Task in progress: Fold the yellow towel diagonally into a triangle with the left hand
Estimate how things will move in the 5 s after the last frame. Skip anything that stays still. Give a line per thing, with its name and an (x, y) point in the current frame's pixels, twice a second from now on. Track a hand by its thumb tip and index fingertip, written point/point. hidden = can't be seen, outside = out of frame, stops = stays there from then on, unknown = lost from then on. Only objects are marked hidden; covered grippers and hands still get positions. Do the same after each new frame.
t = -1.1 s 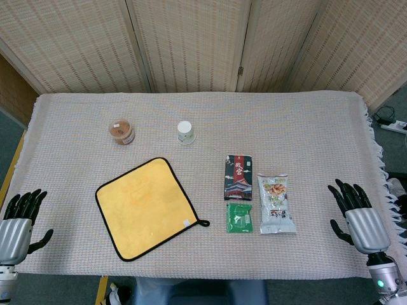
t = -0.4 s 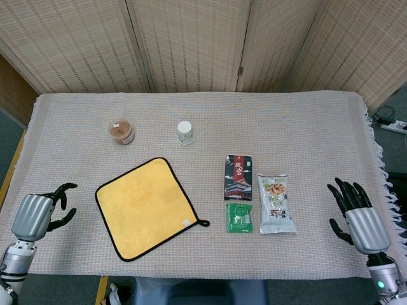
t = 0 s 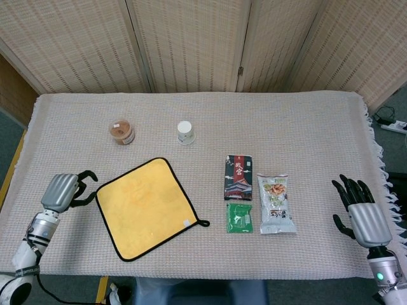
yellow towel with dark backing: (146, 208) (146, 208) (146, 208) (146, 208) (146, 208) (146, 208) (146, 209) (146, 209) (145, 212) (144, 219) (141, 223)
left robot hand: (95, 194)/(97, 180) (114, 172)/(116, 159) (132, 170)/(135, 158) (142, 166)/(146, 156) (147, 163)/(151, 153) (152, 164)/(156, 154) (156, 167)/(158, 158) (156, 169)/(157, 162) (150, 178)/(152, 171) (134, 202)/(137, 194) (125, 227)/(128, 219)
right robot hand: (335, 215)/(333, 181) (343, 212)/(343, 177) (358, 212)/(362, 177) (370, 214)/(377, 180) (376, 215)/(384, 181) (379, 216)/(387, 182) (383, 217)/(390, 183) (382, 218)/(389, 184) (372, 219)/(378, 184) (360, 222)/(363, 187) (352, 226)/(353, 191)

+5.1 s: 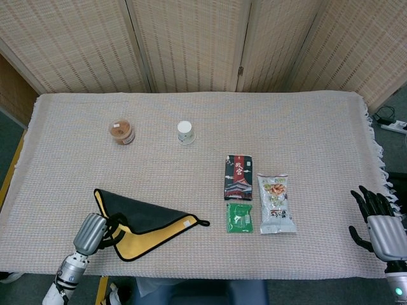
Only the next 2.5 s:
yellow towel with dark backing: (140, 224) (138, 226) (138, 227) (138, 229) stops
left robot hand: (123, 233)/(127, 224) (120, 245)/(124, 236) (117, 251)/(122, 238) (106, 248)/(111, 227) (82, 234)/(86, 212) (43, 226)/(39, 194)
right robot hand: (350, 227)/(352, 191) (347, 231)/(347, 195) (346, 233)/(345, 198) (345, 232)/(345, 197) (347, 231)/(347, 196) (333, 223)/(330, 189)

